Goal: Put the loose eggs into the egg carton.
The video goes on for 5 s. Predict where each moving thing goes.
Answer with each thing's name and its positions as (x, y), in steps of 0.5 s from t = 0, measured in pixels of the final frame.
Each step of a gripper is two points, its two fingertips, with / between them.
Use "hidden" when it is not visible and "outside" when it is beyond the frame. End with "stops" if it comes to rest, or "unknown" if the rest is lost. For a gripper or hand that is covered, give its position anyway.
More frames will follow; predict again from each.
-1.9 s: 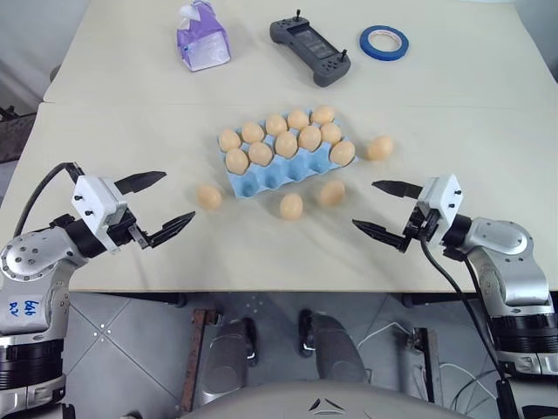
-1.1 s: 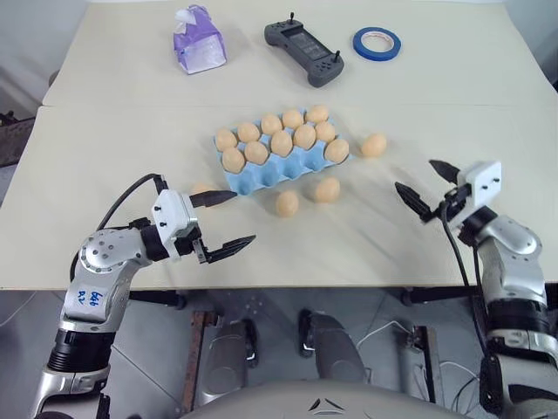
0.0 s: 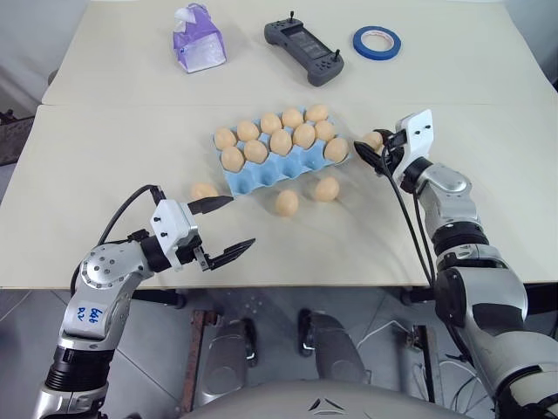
brown egg: (371, 142) (322, 132) (314, 157) stops
brown egg: (327, 189) (325, 189) (326, 189) (328, 189) (330, 189) (328, 190) (315, 162) (300, 158) (293, 162) stops
left gripper: (234, 198)/(255, 238) (217, 196)/(242, 234) (218, 194)/(243, 231) (220, 199)/(243, 235) (221, 194)/(244, 231) (221, 198)/(246, 234) (218, 198)/(244, 233) (214, 200)/(242, 234) (213, 198)/(240, 232) (211, 195)/(237, 230) (204, 198)/(231, 232)
right gripper: (373, 130)/(353, 141) (321, 117)/(304, 135) (326, 129)/(303, 158) (414, 190)/(388, 218) (367, 172)/(347, 205) (322, 175)/(306, 205) (305, 149)/(292, 174) (292, 140)/(277, 170) (347, 165)/(327, 198) (369, 188)/(349, 221) (307, 188)/(295, 225)

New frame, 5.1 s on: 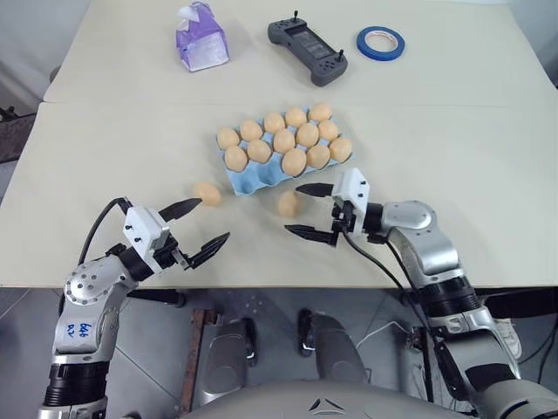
brown egg: (289, 204) (281, 206) (273, 207) (270, 209) (267, 210) (265, 212) (267, 208) (268, 205) (259, 186) (262, 170) (268, 175)
left gripper: (202, 199)/(230, 232) (202, 199)/(231, 232) (201, 199)/(231, 231) (200, 204)/(230, 235) (201, 203)/(231, 234) (198, 205)/(228, 237) (192, 206)/(223, 239) (186, 207)/(217, 241) (188, 208)/(219, 241) (191, 208)/(221, 241) (180, 208)/(213, 238)
right gripper: (295, 189)/(284, 226) (281, 174)/(271, 205) (267, 159)/(258, 184) (271, 172)/(262, 202) (265, 191)/(256, 223) (261, 198)/(255, 222) (263, 194)/(255, 224) (265, 190)/(255, 226) (261, 176)/(249, 199) (257, 144)/(244, 175) (309, 163)/(296, 204)

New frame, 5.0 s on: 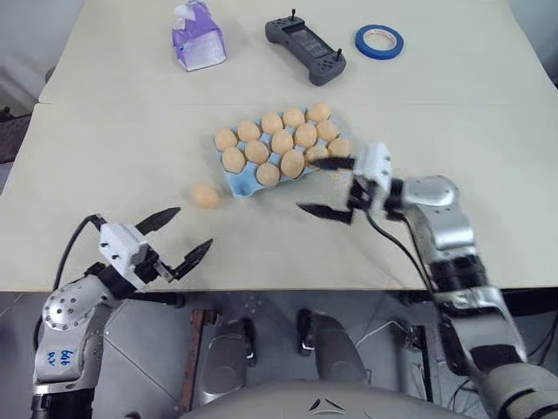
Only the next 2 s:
brown egg: (205, 196) (208, 195) (218, 186) (228, 177) (237, 174)
left gripper: (180, 208)/(213, 238) (150, 205)/(186, 228) (186, 185)/(214, 206) (222, 164)/(243, 185) (246, 156)/(262, 176)
right gripper: (309, 163)/(296, 204) (338, 179)/(325, 222) (333, 178)/(319, 221) (328, 176)/(312, 220) (327, 172)/(308, 216)

